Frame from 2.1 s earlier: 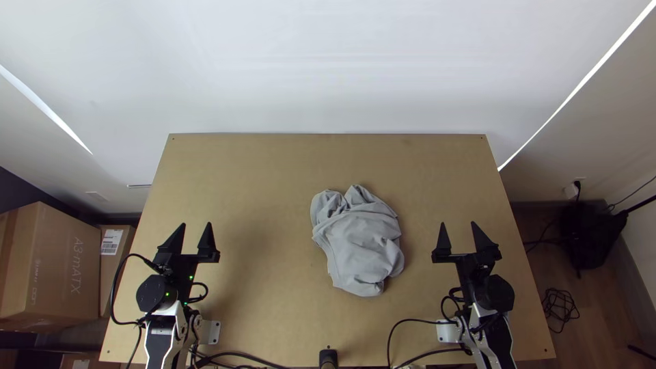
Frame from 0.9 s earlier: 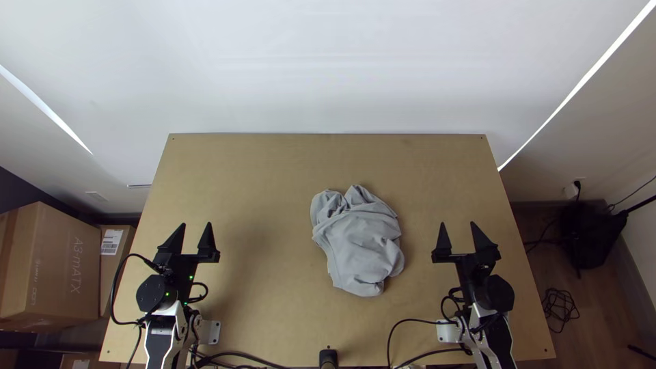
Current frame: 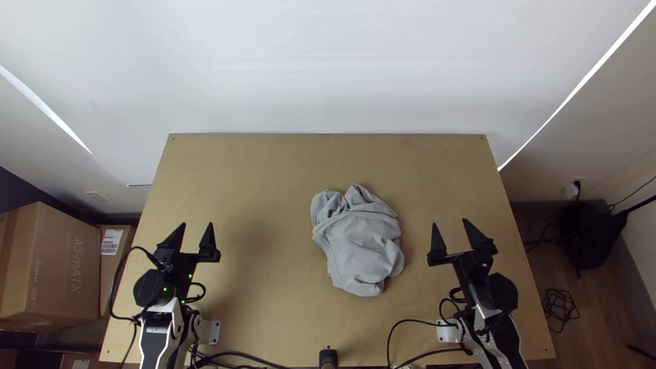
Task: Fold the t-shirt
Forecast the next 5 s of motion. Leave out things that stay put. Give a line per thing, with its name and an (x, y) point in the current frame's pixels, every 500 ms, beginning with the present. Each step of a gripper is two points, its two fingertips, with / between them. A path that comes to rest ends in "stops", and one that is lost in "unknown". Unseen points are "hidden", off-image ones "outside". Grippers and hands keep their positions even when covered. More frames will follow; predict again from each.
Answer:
gray t-shirt: (359, 240) (359, 240) (359, 240) (359, 240) (359, 240) (358, 240) (357, 239) (360, 229) (371, 226) (380, 222) (381, 221)
robot's left gripper: (188, 223)/(218, 224) (177, 172)/(211, 175) (175, 183)/(208, 180) (173, 197)/(205, 191) (171, 197)/(203, 190) (171, 197)/(202, 190) (168, 197)/(200, 190) (225, 202)/(254, 209) (275, 194)/(300, 204) (319, 177)/(343, 187) (339, 180)/(362, 186)
robot's right gripper: (432, 222)/(464, 217) (406, 186)/(442, 168) (348, 239)/(371, 210) (311, 225)/(340, 212) (307, 206)/(335, 200) (310, 218)/(337, 211) (299, 207)/(325, 200) (317, 160)/(348, 158) (368, 149)/(402, 148) (412, 156)/(447, 161) (411, 163)/(444, 167)

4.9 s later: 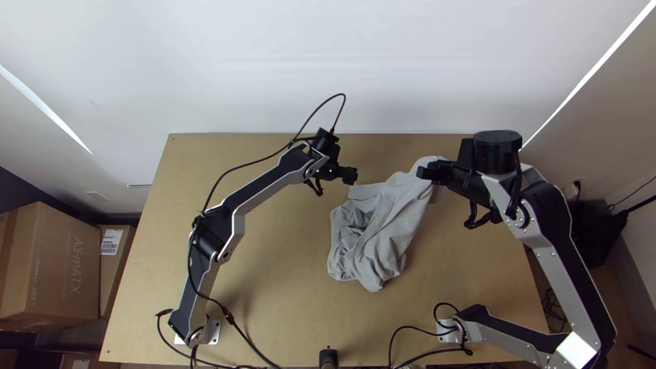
gray t-shirt: (381, 220) (381, 222) (379, 206) (344, 146) (320, 147) (310, 206) (309, 236) (314, 229) (329, 211) (336, 208) (337, 208)
robot's left gripper: (336, 176)/(360, 182) (349, 196)/(372, 200) (327, 165)/(351, 164) (253, 97)/(281, 87) (162, 72)/(190, 59) (118, 131)/(142, 131) (210, 183)/(234, 182) (256, 169)/(278, 166) (286, 146)/(308, 144) (284, 135)/(306, 133) (261, 143)/(286, 142)
robot's right gripper: (411, 160)/(444, 164) (412, 165)/(445, 169) (429, 154)/(461, 160) (431, 96)/(464, 99) (446, 83)/(480, 72) (469, 160)/(494, 130) (399, 180)/(426, 169) (401, 145)/(423, 151) (417, 131)/(436, 142) (441, 131)/(460, 148) (440, 172)/(462, 191)

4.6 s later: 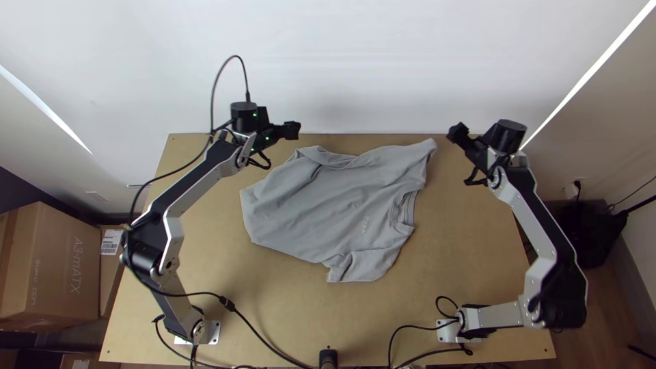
gray t-shirt: (337, 208) (337, 209) (337, 209) (337, 209) (337, 209) (340, 209) (344, 208) (349, 208) (359, 204) stops
robot's left gripper: (281, 128)/(304, 126) (254, 149)/(279, 149) (235, 156)/(261, 156) (225, 160)/(251, 159) (217, 166)/(245, 167) (220, 190)/(245, 196) (245, 215)/(266, 223) (262, 213)/(282, 223) (279, 179)/(300, 193) (313, 196)/(329, 213) (270, 201)/(290, 213)
robot's right gripper: (449, 125)/(468, 142) (426, 192)/(451, 209) (390, 253)/(418, 263) (376, 262)/(402, 268) (371, 261)/(397, 266) (385, 253)/(411, 260) (406, 244)/(431, 254) stops

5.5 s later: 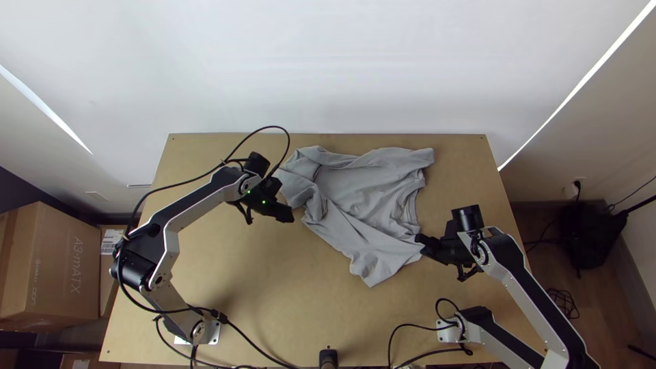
gray t-shirt: (361, 205) (361, 205) (362, 205) (362, 205) (363, 205) (362, 204) (362, 205) (365, 203) (357, 184) (346, 159) (335, 135)
robot's left gripper: (278, 217)/(297, 224) (289, 208)/(309, 214) (288, 189)/(308, 195) (298, 169)/(317, 176) (307, 168)/(327, 175) (287, 180)/(306, 184) (295, 191)/(313, 195) (301, 188)/(320, 191) (260, 162)/(281, 163) (216, 141)/(216, 141) (114, 91)/(114, 91)
robot's right gripper: (408, 244)/(432, 257) (408, 244)/(433, 256) (410, 245)/(434, 257) (411, 245)/(435, 258) (411, 244)/(435, 256) (410, 243)/(434, 256) (410, 243)/(434, 256) (418, 236)/(440, 250) (432, 207)/(456, 219) (460, 116)/(491, 122) (541, 24)/(585, 30)

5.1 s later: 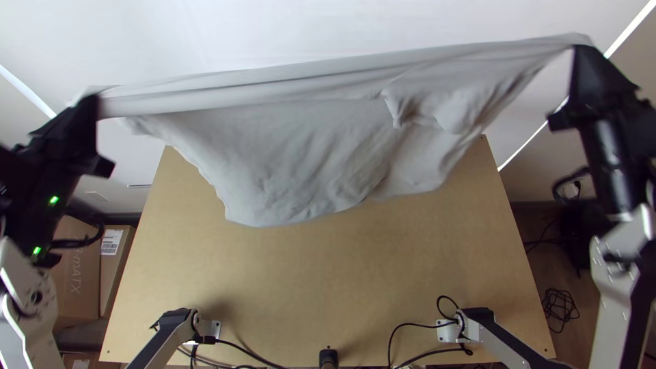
gray t-shirt: (333, 130) (346, 224) (334, 265) (332, 264) (333, 256) (333, 235) (329, 223) stops
robot's left gripper: (67, 92)/(112, 92) outside/(18, 156) (161, 196)/(166, 196) (211, 200)/(211, 200) (233, 186)/(233, 186) (232, 167)/(250, 164) (226, 153)/(247, 148) (188, 134)/(211, 126) (168, 168)/(193, 161) (175, 188)/(200, 184) (175, 190)/(200, 185)
robot's right gripper: (571, 27)/(616, 33) outside (488, 159)/(521, 158) (426, 178)/(453, 180) (413, 168)/(436, 174) (408, 150)/(430, 156) (416, 135)/(439, 142) (453, 125)/(481, 137) (463, 178)/(492, 191) (428, 232)/(453, 244) (416, 257)/(440, 268)

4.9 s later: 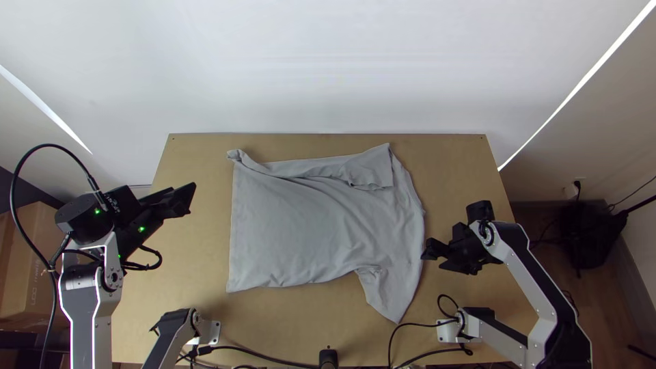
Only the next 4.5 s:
gray t-shirt: (327, 224) (327, 224) (327, 224) (327, 224) (328, 224) (329, 224) (331, 224) (332, 209) (333, 174) (334, 138)
robot's left gripper: (175, 190)/(200, 185) (175, 192)/(200, 187) (184, 212)/(210, 209) (200, 276)/(225, 286) (211, 282)/(232, 298) (219, 284)/(238, 301) (225, 280)/(243, 297) (223, 259)/(244, 271) (201, 202)/(229, 201) (138, 116)/(175, 110)
robot's right gripper: (417, 255)/(441, 267) (413, 252)/(436, 262) (408, 251)/(430, 260) (409, 249)/(431, 258) (409, 244)/(431, 254) (412, 243)/(434, 254) (413, 243)/(436, 254) (426, 238)/(448, 250) (428, 197)/(453, 203) (454, 97)/(485, 100)

